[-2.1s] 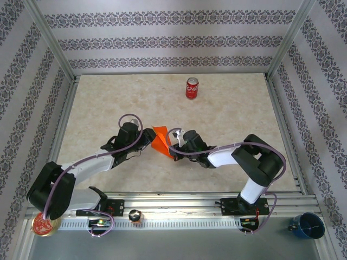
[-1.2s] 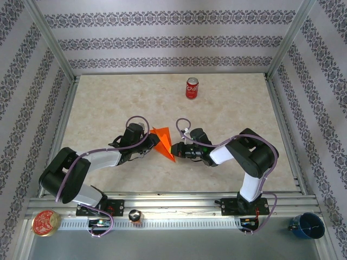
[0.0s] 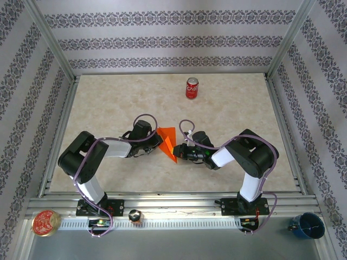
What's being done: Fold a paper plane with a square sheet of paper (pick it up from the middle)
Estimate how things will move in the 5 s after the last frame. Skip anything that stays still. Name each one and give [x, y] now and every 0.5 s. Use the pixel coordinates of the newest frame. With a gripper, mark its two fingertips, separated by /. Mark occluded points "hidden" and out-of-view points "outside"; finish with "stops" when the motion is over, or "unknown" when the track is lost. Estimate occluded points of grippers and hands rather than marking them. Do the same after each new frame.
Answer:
robot's left gripper: [162, 141]/[162, 141] [159, 145]/[159, 144] [158, 145]/[158, 145] [157, 145]/[157, 145] [157, 145]/[157, 145] [152, 140]/[160, 134] [155, 140]/[164, 133] [158, 140]/[160, 138] stops

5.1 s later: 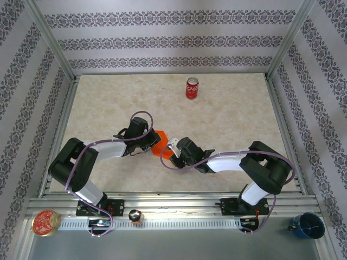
robot's left gripper: [160, 139]/[160, 139] [160, 139]/[160, 139] [159, 140]/[159, 140] [159, 140]/[159, 140] [159, 140]/[159, 140] [158, 141]/[160, 139] [150, 138]/[155, 133] [150, 140]/[152, 138] [157, 139]/[157, 139] [156, 138]/[156, 138] [155, 145]/[155, 145]
robot's right gripper: [171, 157]/[173, 155] [171, 158]/[173, 156] [170, 156]/[174, 153] [171, 155]/[173, 153] [171, 155]/[173, 153] [172, 154]/[172, 154] [170, 155]/[170, 155] [167, 154]/[167, 154] [166, 154]/[166, 154] [167, 153]/[167, 153] [169, 153]/[169, 153]

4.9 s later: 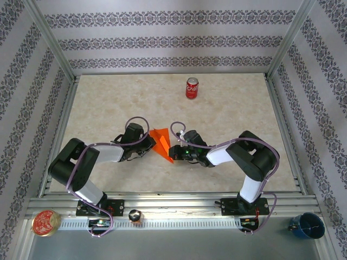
robot's left gripper: [155, 143]/[155, 143] [154, 147]/[154, 147] [151, 147]/[151, 147] [151, 145]/[151, 145] [153, 148]/[154, 148] [154, 148]/[154, 148] [152, 149]/[152, 149] [153, 144]/[153, 144] [161, 143]/[161, 143] [163, 143]/[163, 143] [163, 143]/[163, 143]

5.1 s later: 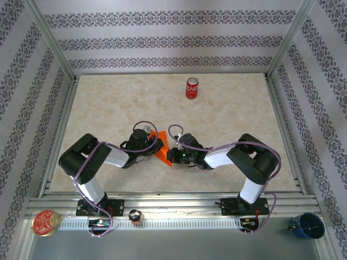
robot's right gripper: [167, 156]/[167, 156] [167, 156]/[167, 156] [167, 154]/[170, 154] [167, 158]/[168, 158] [167, 159]/[168, 160] [168, 161]/[168, 161] [171, 156]/[174, 158] [164, 152]/[164, 152] [162, 157]/[162, 157] [162, 161]/[162, 161] [162, 164]/[162, 164]

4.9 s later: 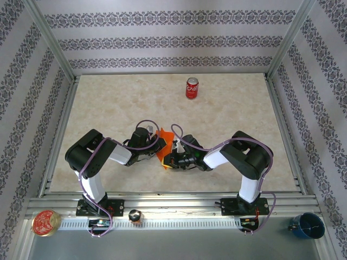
orange folded paper: [164, 147] [164, 147] [157, 148] [154, 150] stops
robot's left gripper: [166, 143]/[166, 143] [166, 143]/[166, 143] [158, 145]/[158, 145] [155, 147]/[155, 147] [154, 147]/[154, 147] [154, 147]/[154, 147] [152, 138]/[153, 137] [157, 146]/[157, 146] [152, 147]/[152, 146] [146, 139]/[147, 139] [141, 133]/[141, 133]
robot's right gripper: [162, 164]/[162, 164] [165, 167]/[165, 167] [167, 158]/[167, 158] [157, 155]/[157, 155] [158, 159]/[159, 159] [159, 160]/[159, 160] stops

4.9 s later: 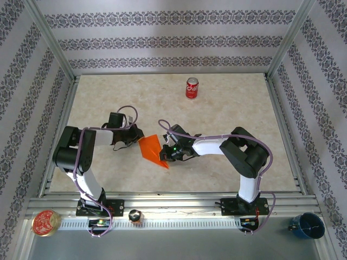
robot's left gripper: [143, 135]/[144, 135] [151, 128]/[151, 128] [158, 148]/[158, 148] [158, 146]/[158, 146] [158, 146]/[158, 146] [158, 146]/[158, 146] [157, 146]/[157, 146] [157, 146]/[157, 146] [157, 146]/[157, 146] [157, 146]/[157, 146] [161, 143]/[161, 143]
robot's right gripper: [161, 159]/[161, 159] [163, 160]/[163, 160] [163, 160]/[163, 160] [156, 152]/[157, 152] [163, 161]/[163, 161] [170, 168]/[170, 168] [162, 158]/[163, 159] [168, 166]/[168, 167] [169, 161]/[169, 161] stops

